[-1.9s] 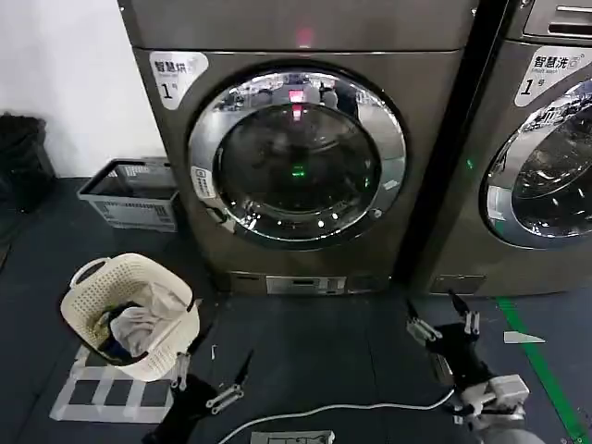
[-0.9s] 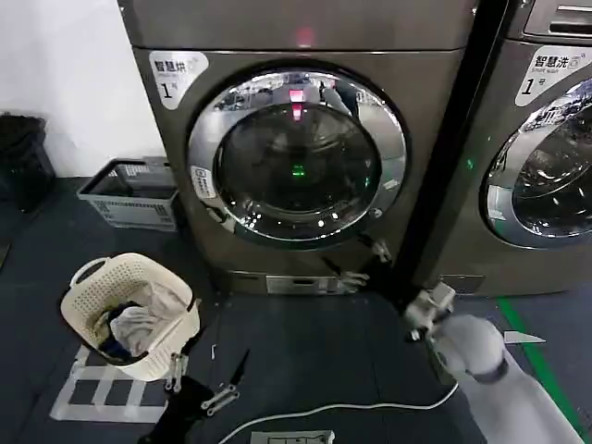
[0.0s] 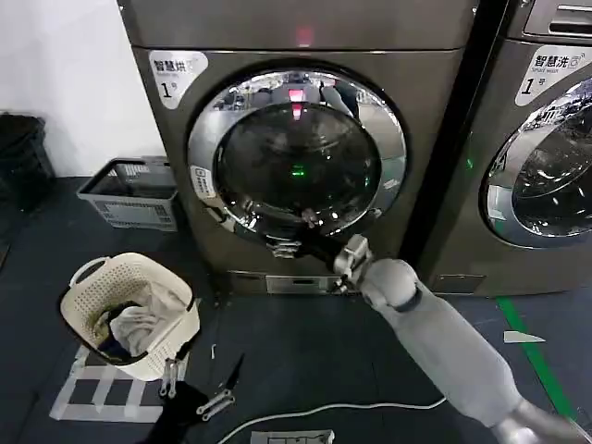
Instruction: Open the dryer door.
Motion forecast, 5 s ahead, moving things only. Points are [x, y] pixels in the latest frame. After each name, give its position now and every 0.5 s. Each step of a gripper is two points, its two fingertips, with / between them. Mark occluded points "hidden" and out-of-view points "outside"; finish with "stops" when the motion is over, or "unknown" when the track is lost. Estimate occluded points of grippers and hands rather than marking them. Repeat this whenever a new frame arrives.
round chrome-rimmed glass dryer door: [297, 158] [297, 158] [297, 158] [297, 158] [297, 158] [294, 160] [288, 164] [282, 175] [287, 192] [299, 207] [313, 219]
left gripper: [197, 331]/[243, 352] [198, 329]/[242, 351] [198, 327]/[241, 350] [198, 326]/[241, 349] [197, 325]/[240, 348] [191, 323]/[234, 346] [178, 320]/[219, 343] [134, 302]/[178, 321] [97, 281]/[149, 295] [111, 259]/[159, 274] [159, 237]/[198, 262]
right gripper: [254, 233]/[285, 209] [234, 223]/[265, 199] [217, 213]/[249, 191] [207, 209]/[237, 186] [199, 210]/[226, 184] [194, 221]/[217, 190] [189, 243]/[209, 201] [191, 266]/[205, 218] [214, 294]/[214, 242] [256, 318]/[247, 261] [315, 333]/[306, 273]

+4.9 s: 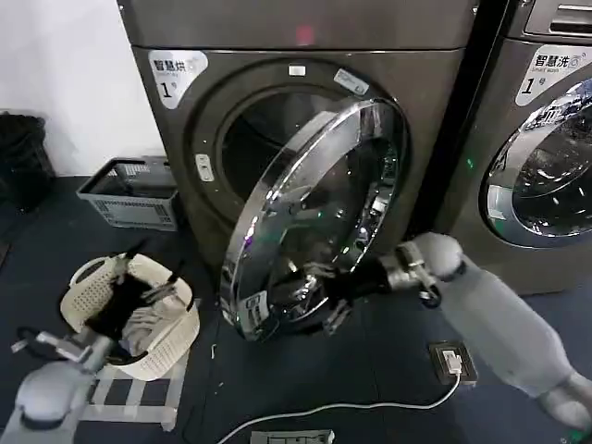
round chrome-rimmed glass dryer door: [312, 218] [318, 222] [346, 236] [435, 257] [496, 241] [512, 220] [513, 215] stops
left gripper: [146, 240]/[184, 260] [213, 225]/[252, 271] [289, 232]/[319, 292] [363, 240]/[385, 294] [427, 233]/[447, 279] [462, 226]/[477, 268] [388, 236]/[406, 262] [290, 251]/[312, 256] [191, 265]/[218, 251] [124, 261]/[158, 245] [101, 267]/[138, 252]
right gripper: [298, 333]/[285, 273] [384, 331]/[388, 271] outside outside outside outside outside outside outside outside outside

